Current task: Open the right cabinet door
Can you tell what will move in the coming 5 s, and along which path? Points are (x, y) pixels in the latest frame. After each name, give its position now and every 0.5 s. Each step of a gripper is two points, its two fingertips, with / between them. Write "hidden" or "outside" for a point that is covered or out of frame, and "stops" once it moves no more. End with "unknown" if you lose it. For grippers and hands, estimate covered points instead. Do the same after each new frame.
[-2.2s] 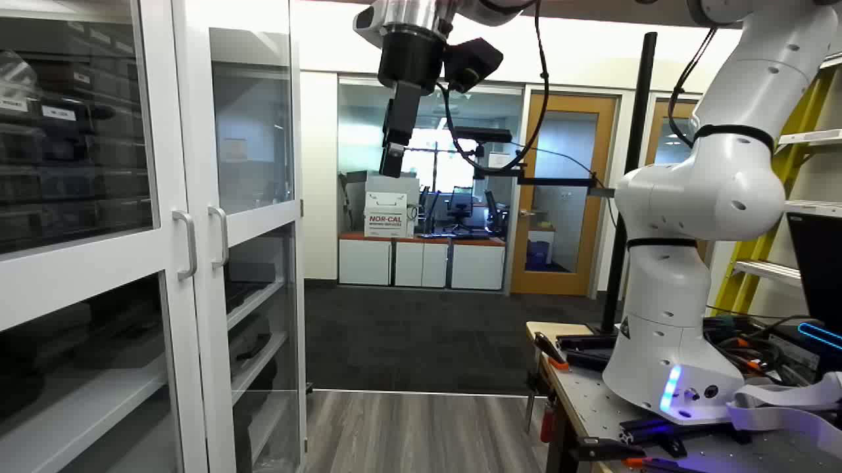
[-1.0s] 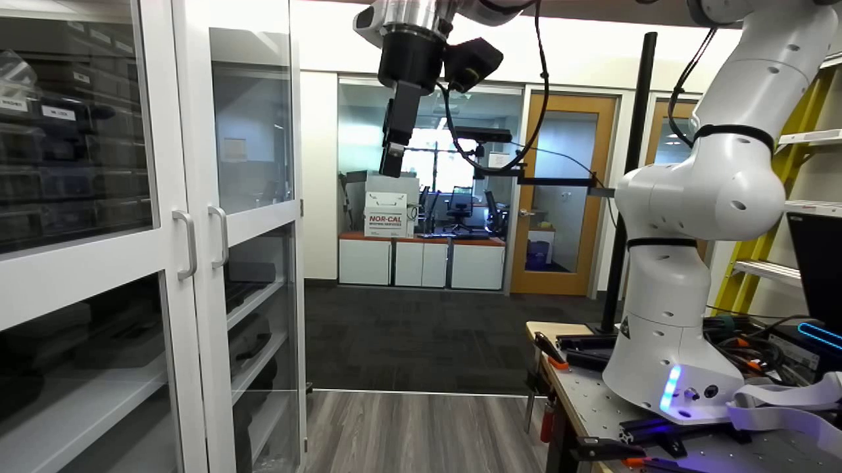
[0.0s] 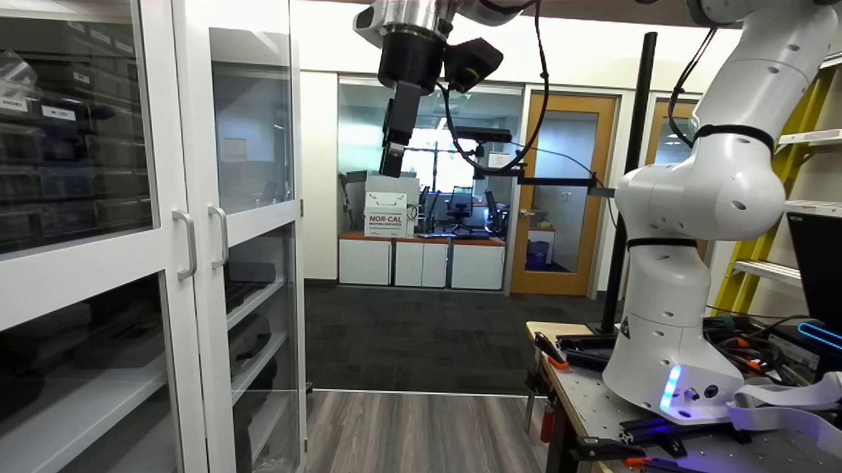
gripper: (384, 174)/(389, 175) (384, 175)/(389, 177) (373, 181)/(374, 183) (343, 184)/(336, 187) (318, 182)/(305, 185) (307, 182)/(292, 185) (307, 182)/(291, 185) (289, 183)/(268, 187) (287, 187)/(265, 191) (276, 192)/(253, 198) (265, 199)/(242, 206)

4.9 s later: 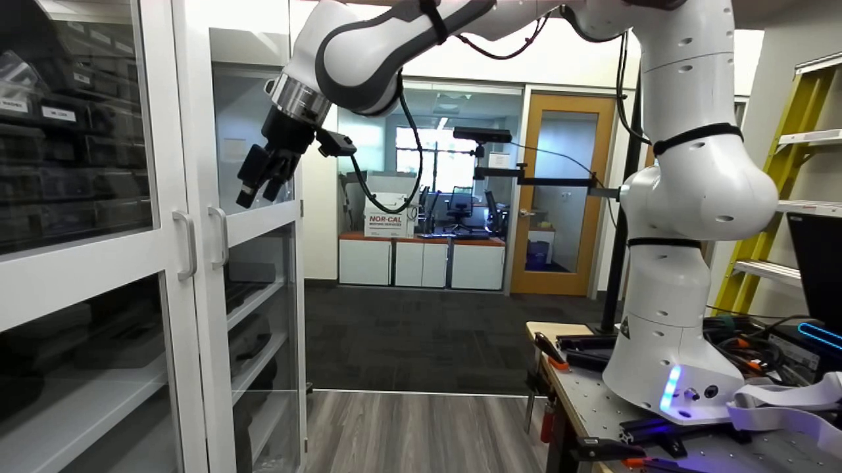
white-framed glass cabinet door: (250, 229) (250, 229) (250, 229) (250, 229) (250, 229) (250, 229) (256, 229) (263, 229) (272, 229) (285, 230) (297, 230)
gripper: (267, 197)/(244, 204) (261, 206)/(239, 213) (251, 212)/(229, 221) (238, 219)/(217, 228) (226, 225)/(216, 230) (222, 227)/(218, 228) (223, 227)/(219, 228) (238, 227)/(235, 229) (268, 228)/(266, 230) (294, 228)/(292, 230) (314, 228)/(312, 230)

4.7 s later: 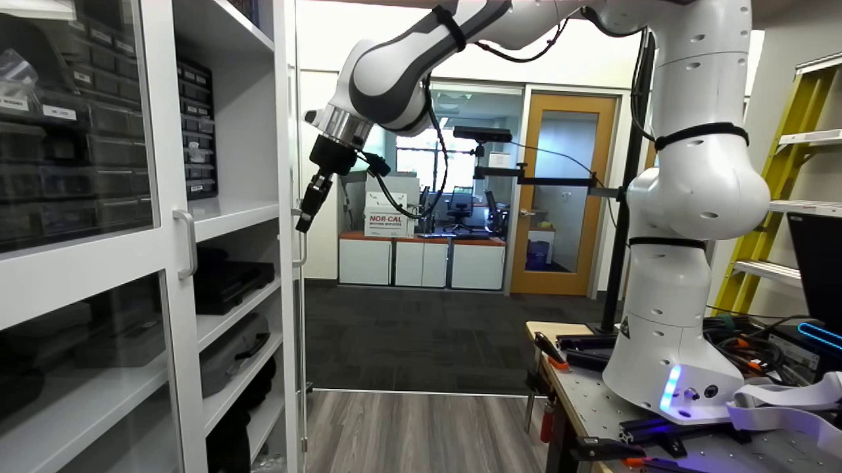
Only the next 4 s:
white-framed glass cabinet door: (291, 230) (303, 230) (315, 230) (326, 230) stops
gripper: (303, 228)/(302, 230) (323, 229)/(322, 230) (346, 228)/(345, 230) (361, 227)/(361, 229) (375, 222)/(373, 229) (379, 212)/(375, 224) (384, 222)/(386, 233) stops

